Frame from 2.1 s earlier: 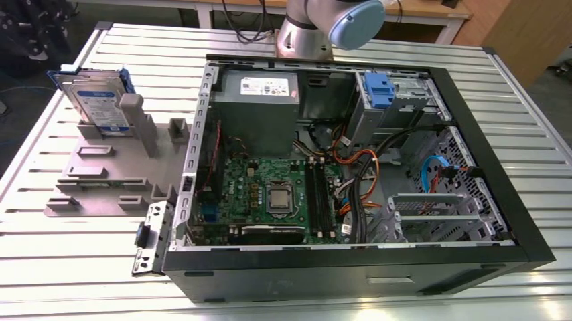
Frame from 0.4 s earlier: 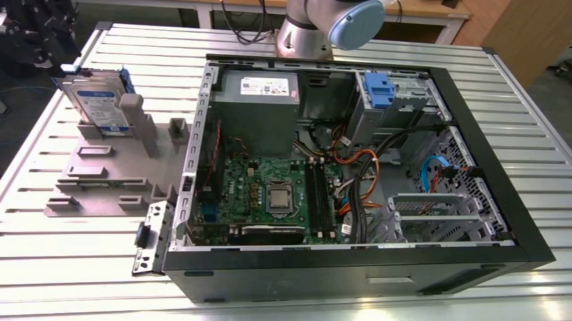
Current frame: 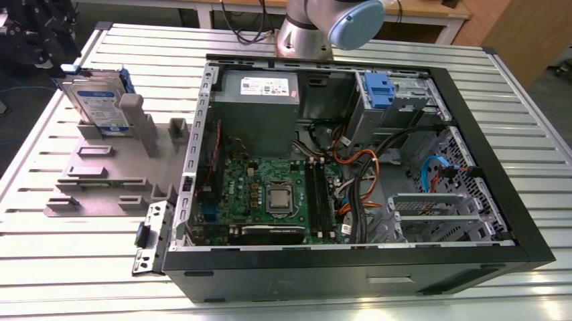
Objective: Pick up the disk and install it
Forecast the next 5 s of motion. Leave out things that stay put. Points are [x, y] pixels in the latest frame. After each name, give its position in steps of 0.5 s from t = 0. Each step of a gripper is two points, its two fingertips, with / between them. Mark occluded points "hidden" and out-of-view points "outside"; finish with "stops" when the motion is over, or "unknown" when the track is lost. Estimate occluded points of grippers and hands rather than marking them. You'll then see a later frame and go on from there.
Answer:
gripper: [75, 58]/[60, 78] [75, 59]/[61, 79] [75, 62]/[61, 82] [76, 66]/[63, 85] [77, 68]/[65, 88] [78, 70]/[66, 90] [78, 72]/[67, 91] [78, 74]/[69, 90] stops

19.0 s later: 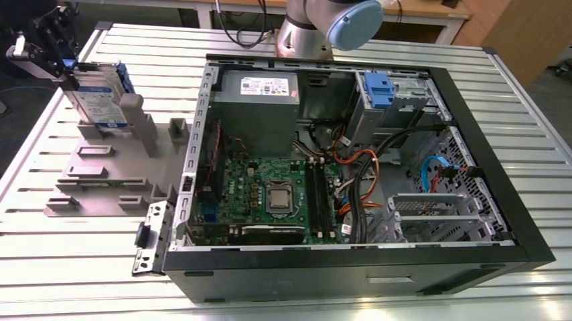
gripper: [79, 80]/[72, 90] [78, 79]/[71, 89] [77, 78]/[71, 88] [77, 77]/[70, 87] [76, 76]/[69, 87] [75, 75]/[69, 86] [75, 74]/[68, 85] [74, 73]/[67, 84] [73, 72]/[66, 83] [71, 69]/[64, 79] [70, 67]/[63, 77]

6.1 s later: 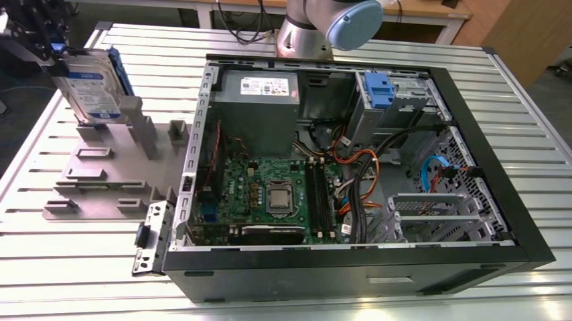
gripper: [69, 66]/[62, 76] [69, 65]/[61, 76] [68, 65]/[61, 75] [68, 65]/[61, 75] [68, 64]/[60, 74] [66, 61]/[59, 71] [64, 58]/[57, 68] stops

